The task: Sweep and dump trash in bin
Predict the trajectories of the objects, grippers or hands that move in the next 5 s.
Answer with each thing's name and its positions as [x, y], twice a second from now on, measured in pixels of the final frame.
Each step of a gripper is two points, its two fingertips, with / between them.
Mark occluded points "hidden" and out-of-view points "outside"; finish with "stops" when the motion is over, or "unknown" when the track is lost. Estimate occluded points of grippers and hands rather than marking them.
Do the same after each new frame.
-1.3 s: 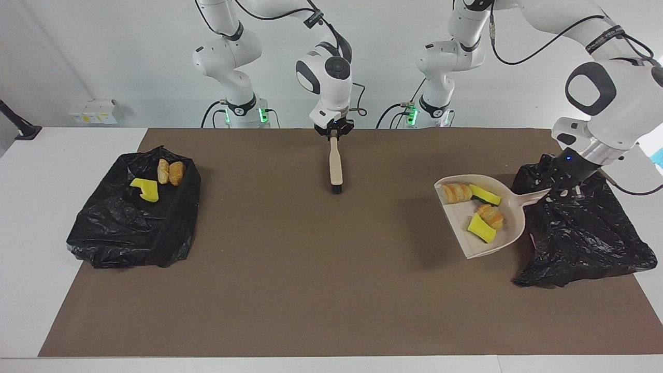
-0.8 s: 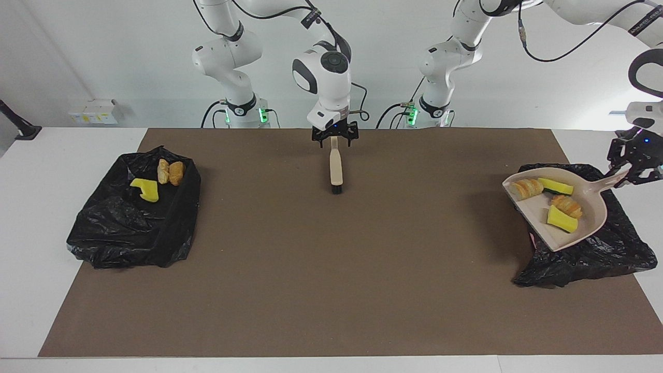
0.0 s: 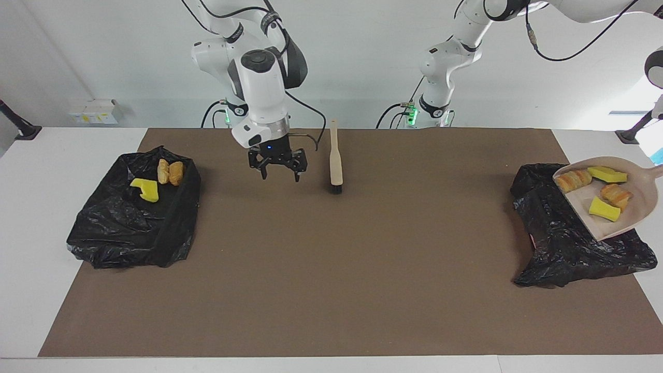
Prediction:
beige dustpan: [611, 196] [622, 195] [637, 192] [633, 198] [604, 214] [570, 232] [526, 248] [461, 255] [393, 248] [354, 249] [337, 252]
ridged bread roll: [573, 180] [555, 176] [549, 176] stops
yellow sponge piece: [607, 174] [578, 185] stops
golden croissant: [615, 195] [578, 206] [584, 211] [584, 211] hidden hidden [584, 211] stops
yellow sponge piece: [604, 209] [575, 220] [579, 223] [579, 223] hidden hidden [579, 223] stops
robot's left gripper: outside outside outside outside [661, 167]/outside [603, 179]/[616, 184] [529, 196]/[541, 198] [449, 208]/[459, 209] [384, 198]/[395, 198] [340, 203]/[349, 203] [328, 210]/[338, 210]
robot's right gripper: [257, 179]/[287, 182] [185, 173]/[217, 177] [136, 144]/[173, 146] [126, 112]/[165, 113] [133, 102]/[172, 102] [137, 103]/[177, 103] stops

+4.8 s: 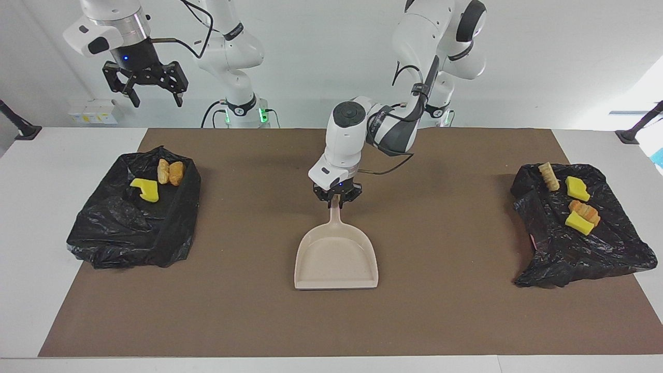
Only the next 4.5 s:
robot's left gripper: [330, 207]/[339, 207] [328, 213]/[348, 212] [369, 227]/[401, 226] [433, 231]/[467, 231] [497, 220]/[531, 222] [515, 180]/[552, 183] [516, 155]/[553, 159] [518, 141]/[555, 145] stops

